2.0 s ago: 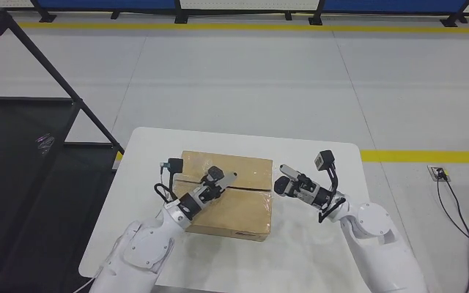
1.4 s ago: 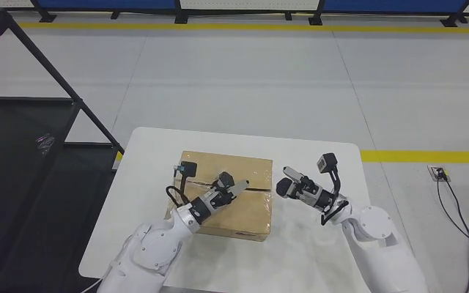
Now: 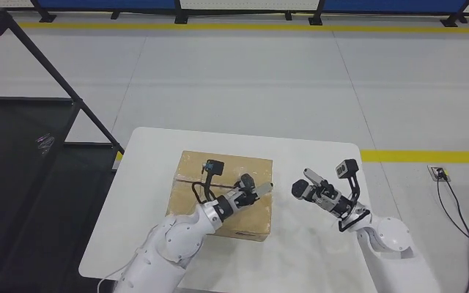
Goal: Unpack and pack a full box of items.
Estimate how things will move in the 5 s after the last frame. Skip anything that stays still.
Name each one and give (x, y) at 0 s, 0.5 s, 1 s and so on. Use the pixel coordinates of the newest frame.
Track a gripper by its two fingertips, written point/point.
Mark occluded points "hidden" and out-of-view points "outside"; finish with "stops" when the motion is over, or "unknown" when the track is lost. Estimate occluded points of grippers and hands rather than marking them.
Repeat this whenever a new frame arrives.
robot's left gripper: (250, 179)/(272, 185) (257, 182)/(281, 189) (264, 182)/(288, 190) (266, 179)/(287, 192) (169, 151)/(170, 156) (144, 168)/(141, 167) (148, 167)/(145, 166) (150, 169)/(149, 166) (140, 173)/(138, 167) (127, 178)/(120, 170) (120, 181)/(110, 173)
robot's right gripper: (307, 169)/(294, 186) (318, 172)/(302, 187) (322, 173)/(305, 188) (323, 173)/(304, 187) (311, 157)/(289, 177) (254, 175)/(256, 193) (242, 178)/(253, 195) (238, 175)/(251, 194) (222, 172)/(236, 192) (199, 168)/(218, 187) (178, 166)/(201, 185)

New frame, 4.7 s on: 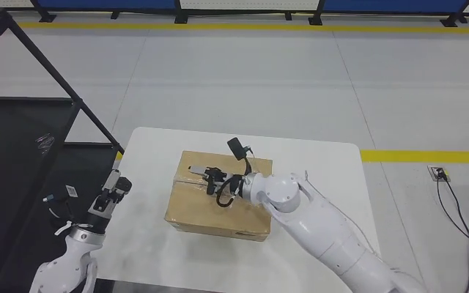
robot's left gripper: (124, 179)/(115, 172) (118, 182)/(108, 174) (112, 185)/(99, 177) (111, 187)/(98, 179) (117, 187)/(105, 180) (122, 186)/(111, 179) (126, 184)/(117, 178) (131, 183)/(123, 176) (135, 181)/(129, 174) (142, 179)/(138, 172) (145, 179)/(142, 172)
robot's right gripper: (190, 167)/(210, 186) (172, 163)/(194, 183) (153, 163)/(179, 182) (147, 166)/(174, 184) (158, 166)/(184, 185) (179, 170)/(203, 188) (201, 172)/(225, 190) (223, 171)/(245, 191) (243, 173)/(261, 194) (258, 174)/(273, 198) (263, 178)/(277, 201)

